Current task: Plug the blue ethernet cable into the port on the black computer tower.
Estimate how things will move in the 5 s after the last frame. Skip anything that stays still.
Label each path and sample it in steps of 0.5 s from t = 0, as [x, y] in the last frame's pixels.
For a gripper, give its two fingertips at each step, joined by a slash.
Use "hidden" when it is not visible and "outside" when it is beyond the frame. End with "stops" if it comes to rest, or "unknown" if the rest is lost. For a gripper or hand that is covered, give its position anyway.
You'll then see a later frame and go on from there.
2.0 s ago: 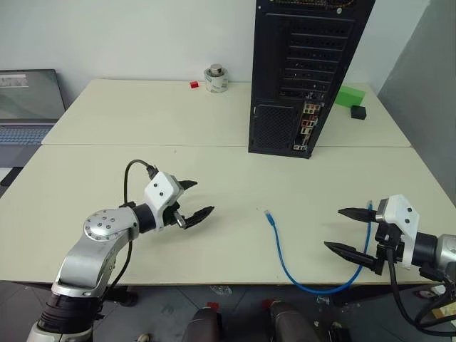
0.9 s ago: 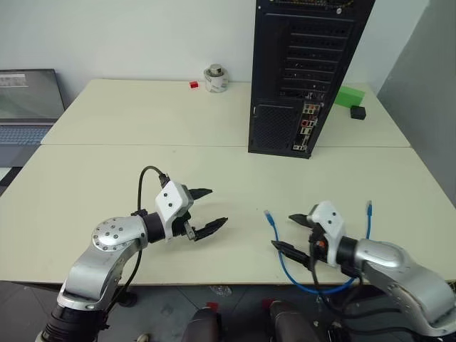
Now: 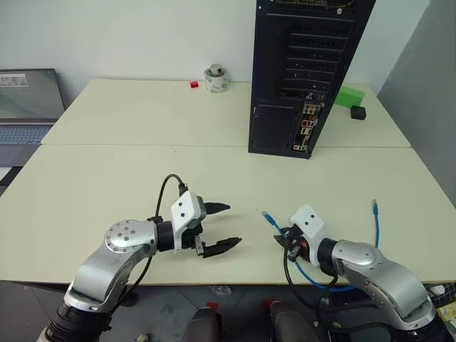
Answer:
blue ethernet cable: [328, 254] [332, 241] [328, 232] [327, 231] [327, 230] [326, 225] [326, 222] stops
left gripper: [230, 207]/[242, 239] [228, 201]/[240, 229] [237, 209]/[241, 242] [242, 218]/[243, 235] [245, 221]/[245, 228] [246, 211]/[246, 219] [246, 207]/[244, 214] [245, 199]/[244, 206] [245, 197]/[244, 204] [243, 201]/[243, 209] [232, 183]/[240, 209]
right gripper: [279, 231]/[274, 237] [278, 224]/[276, 228] [269, 225]/[269, 229] [268, 225]/[267, 229] [270, 220]/[268, 227] [278, 198]/[274, 219] [268, 191]/[262, 208] [255, 194]/[249, 208] [249, 198]/[245, 207] [249, 203]/[246, 208] [257, 200]/[254, 206]

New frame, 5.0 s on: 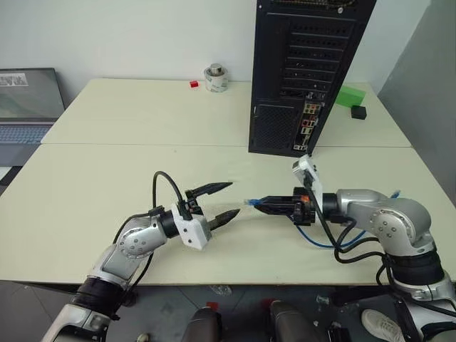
blue ethernet cable: [326, 220] [337, 202] [344, 191] [344, 188] [345, 188] [345, 187] [346, 187] [345, 185] [344, 185] stops
left gripper: [232, 183]/[240, 209] [243, 164]/[261, 185] [245, 156]/[265, 174] [246, 155]/[264, 175] [246, 155]/[262, 176] [245, 152]/[261, 173] stops
right gripper: [257, 200]/[254, 206] [285, 159]/[280, 164] [301, 136]/[296, 138] [306, 129]/[301, 131] [306, 127]/[301, 129] [307, 126]/[302, 127] [307, 125]/[302, 127] [306, 124]/[301, 125] [304, 123]/[299, 124] [301, 120]/[296, 121] [302, 120]/[296, 121]

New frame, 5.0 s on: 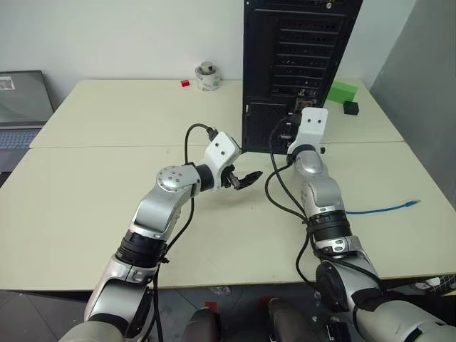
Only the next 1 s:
left gripper: [247, 150]/[263, 172] [247, 150]/[262, 172] [222, 146]/[240, 165]
right gripper: [302, 120]/[296, 121] [316, 122]/[294, 125] [340, 131]/[309, 143]

